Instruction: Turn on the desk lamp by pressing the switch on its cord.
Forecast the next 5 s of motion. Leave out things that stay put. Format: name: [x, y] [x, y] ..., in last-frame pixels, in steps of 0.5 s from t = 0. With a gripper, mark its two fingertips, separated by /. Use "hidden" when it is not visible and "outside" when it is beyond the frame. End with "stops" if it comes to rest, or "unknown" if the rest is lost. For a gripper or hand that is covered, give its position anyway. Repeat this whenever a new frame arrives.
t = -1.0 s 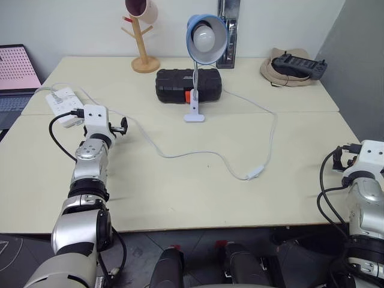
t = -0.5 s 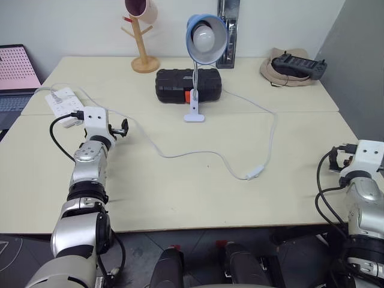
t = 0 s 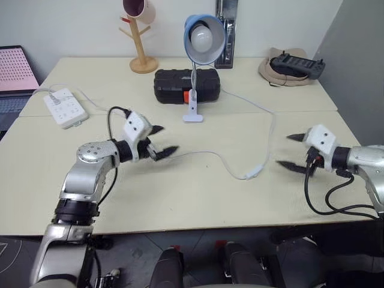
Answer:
white inline cord switch: [254, 173] [254, 173] [254, 173] [250, 166] [242, 147] [237, 139] [235, 137] [236, 136] stops
left gripper: [179, 147]/[164, 128] [196, 192]/[192, 163] [195, 194]/[191, 165] [200, 185]/[193, 161] [211, 165]/[202, 151] [229, 145]/[226, 142] [236, 137]/[235, 135] [239, 135]/[237, 133] [237, 134]/[235, 132] [224, 140]/[219, 137] [199, 154]/[188, 145]
right gripper: [276, 161]/[286, 137] [261, 180]/[256, 154] [260, 180]/[255, 164] [254, 171]/[254, 164] [245, 158]/[251, 151] [240, 153]/[244, 149] [237, 151]/[241, 148] [237, 151]/[241, 147] [238, 152]/[242, 148] [238, 150]/[243, 146] [238, 145]/[243, 141]

